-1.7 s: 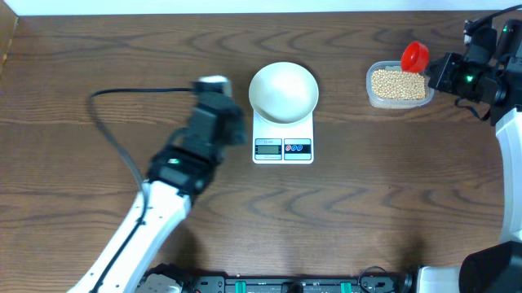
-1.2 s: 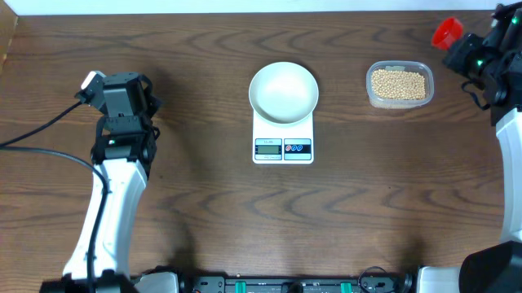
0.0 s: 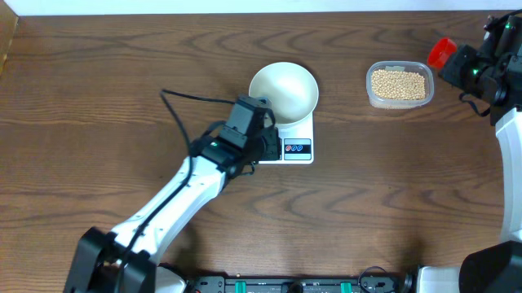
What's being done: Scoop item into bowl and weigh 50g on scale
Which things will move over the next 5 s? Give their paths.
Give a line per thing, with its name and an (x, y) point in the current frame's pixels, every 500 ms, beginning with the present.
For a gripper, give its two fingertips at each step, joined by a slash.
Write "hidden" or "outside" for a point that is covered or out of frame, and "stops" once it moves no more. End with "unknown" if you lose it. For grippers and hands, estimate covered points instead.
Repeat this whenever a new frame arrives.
red measuring scoop: (442, 54) (440, 59) (437, 64) (434, 66) stops
robot's left gripper: (274, 142)/(275, 142) (283, 146)/(285, 146) (284, 148)/(285, 148) (286, 144)/(287, 144) (288, 145)/(289, 145) (288, 146)/(289, 146) (291, 145)/(292, 146) (289, 146)/(290, 146) (287, 146)/(288, 146) stops
robot's right gripper: (449, 63)/(449, 63) (447, 68)/(447, 68) (446, 73)/(446, 73) (442, 73)/(442, 73) stops

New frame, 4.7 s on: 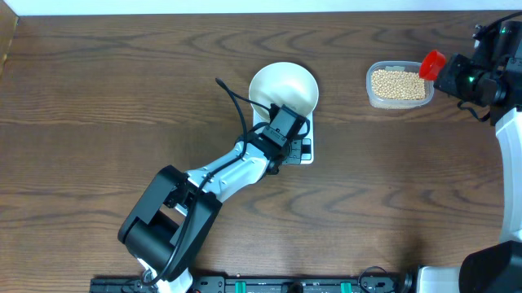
red measuring scoop: (433, 66) (433, 66) (433, 66) (438, 55) (453, 42) (445, 51) (437, 60) (431, 69) (430, 72) (428, 75) (427, 76)
robot's left gripper: (285, 147)/(287, 147) (276, 152)/(278, 152) (251, 133)/(253, 133) (143, 116)/(144, 115) (99, 94)/(105, 87) (133, 81)/(139, 76) (216, 132)/(225, 132) (232, 147)/(240, 151) (232, 146)/(240, 150) (232, 146)/(240, 150) (220, 139)/(252, 155)
robot's right gripper: (442, 73)/(442, 73) (441, 73)/(441, 73) (441, 73)/(441, 73) (444, 64)/(444, 64) (459, 51)/(459, 51) (444, 69)/(444, 69) (439, 75)/(439, 75) (439, 75)/(439, 75) (438, 78)/(438, 78) stops

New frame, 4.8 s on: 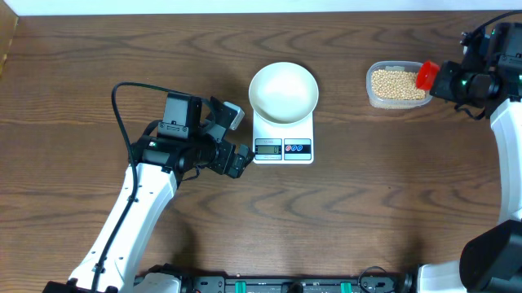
red measuring scoop: (427, 76) (426, 76) (424, 71) (415, 76) hidden hidden hidden (407, 85) (405, 86) stops
robot's right gripper: (437, 81)/(437, 81) (435, 81)/(435, 81) (434, 77)/(434, 77) (417, 81)/(417, 81) (424, 85)/(424, 85) (414, 88)/(414, 88) (415, 89)/(415, 89) (407, 92)/(407, 92) (415, 91)/(415, 91) (409, 93)/(409, 93) (411, 93)/(411, 93)

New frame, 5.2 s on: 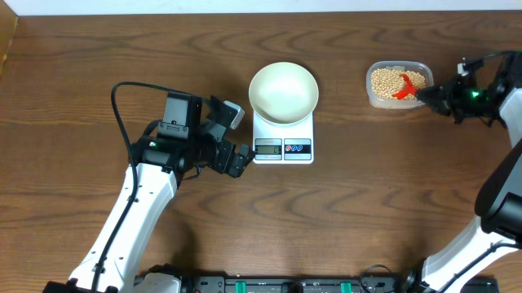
red measuring scoop: (404, 85) (407, 81) (414, 75) (414, 63) (392, 54) (345, 55) (306, 68) (291, 76) (291, 79) stops
robot's right gripper: (418, 94)/(418, 94) (426, 94)/(426, 94) (437, 88)/(437, 88) (440, 80)/(440, 80) (419, 69)/(419, 69) (373, 67)/(373, 67) (328, 76)/(328, 76) (311, 87)/(311, 87) (307, 90)/(307, 90) (309, 89)/(309, 89) (312, 89)/(312, 89)

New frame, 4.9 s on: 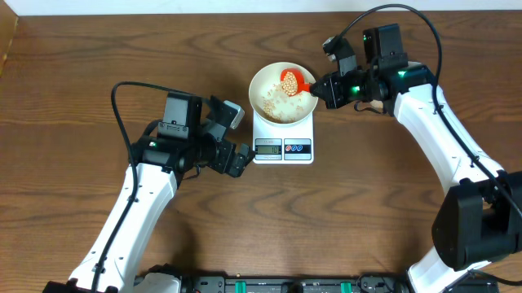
red measuring scoop: (294, 82) (292, 81) (290, 80) hidden hidden (329, 50) (391, 68) (404, 83) (399, 86) (397, 85) (402, 85)
robot's right gripper: (311, 89)/(311, 89) (306, 92)/(306, 92) (304, 89)/(304, 89) (301, 86)/(301, 86) (302, 84)/(302, 84) (346, 66)/(346, 66) (411, 82)/(411, 82) (413, 93)/(413, 93) (404, 92)/(404, 92) (401, 92)/(401, 92) (415, 91)/(415, 91)

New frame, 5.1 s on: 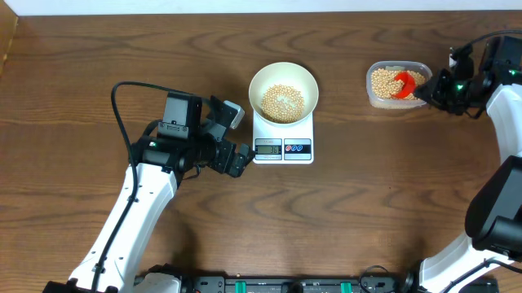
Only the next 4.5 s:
red measuring scoop: (404, 85) (409, 79) (372, 76) (335, 74) (307, 74) (295, 79) (285, 82) stops
robot's right gripper: (417, 91)/(417, 91) (426, 86)/(426, 86) (419, 71)/(419, 71) (363, 74)/(363, 74) (319, 89)/(319, 89) (308, 87)/(308, 87) (301, 91)/(301, 91) stops

